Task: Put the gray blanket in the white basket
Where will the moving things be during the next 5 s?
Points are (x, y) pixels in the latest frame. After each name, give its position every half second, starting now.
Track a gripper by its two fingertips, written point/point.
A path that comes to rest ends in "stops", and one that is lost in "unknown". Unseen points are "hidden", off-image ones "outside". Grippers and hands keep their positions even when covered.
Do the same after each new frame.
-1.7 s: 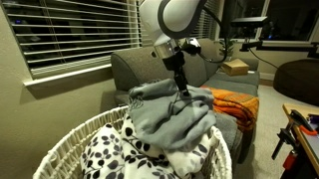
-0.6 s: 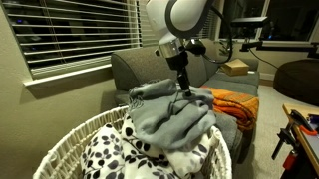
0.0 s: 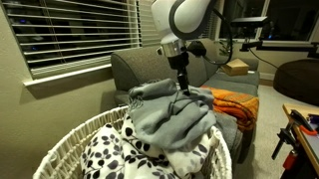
gripper: (187, 85)/(188, 95) (185, 87)/(186, 97) (187, 89)/(187, 98) (186, 85)/(187, 95) (189, 79)/(190, 87) (188, 80)/(189, 88) (187, 84)/(189, 92) (187, 90)/(188, 98) (187, 92)/(187, 101) (187, 99)/(187, 108) (186, 103)/(186, 110)

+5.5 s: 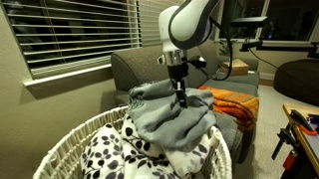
gray blanket: (171, 111) (170, 112) (168, 113) (166, 116) (163, 119) (160, 121) (158, 124) (158, 127) (158, 131) (159, 134) (160, 137)
gripper: (184, 104)/(184, 106) (182, 103)/(182, 104) (178, 101)/(178, 102) (168, 100)/(168, 101) (158, 100)/(159, 102) (151, 103)/(152, 104) (147, 112)/(149, 113) (141, 123)/(143, 124) (136, 130)/(139, 132) (130, 131)/(133, 133) (119, 121)/(133, 130)

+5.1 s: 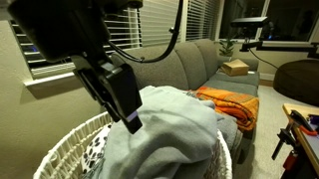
gripper: (119, 119)/(134, 128) (126, 95)/(141, 107) (146, 86)/(155, 97) (169, 80)/(175, 90) (182, 80)/(184, 90) (182, 81)/(180, 89) (183, 82)/(179, 90) (186, 86)/(182, 93) (188, 89)/(183, 94) (187, 93)/(182, 98) (186, 100)/(180, 105)

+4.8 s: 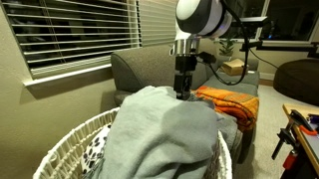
gray blanket: (160, 137) (160, 138) (160, 137) (158, 136) (156, 135) (156, 135) (156, 137) (158, 140) (162, 143) (163, 147) (159, 149)
gripper: (186, 98)/(180, 102) (184, 102)/(180, 106) (180, 101)/(179, 102) (171, 93)/(171, 94) (162, 89)/(162, 89) (155, 92)/(155, 92) (154, 97)/(154, 98) (155, 108)/(155, 108) (153, 124)/(153, 125) (139, 135)/(139, 136) (119, 145)/(119, 147)

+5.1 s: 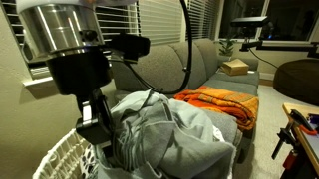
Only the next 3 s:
gray blanket: (158, 150) (151, 151) (147, 151) stops
gripper: (113, 152)/(113, 154) (92, 177)/outside outside outside outside (103, 164)/(100, 177) (115, 146)/(108, 171)

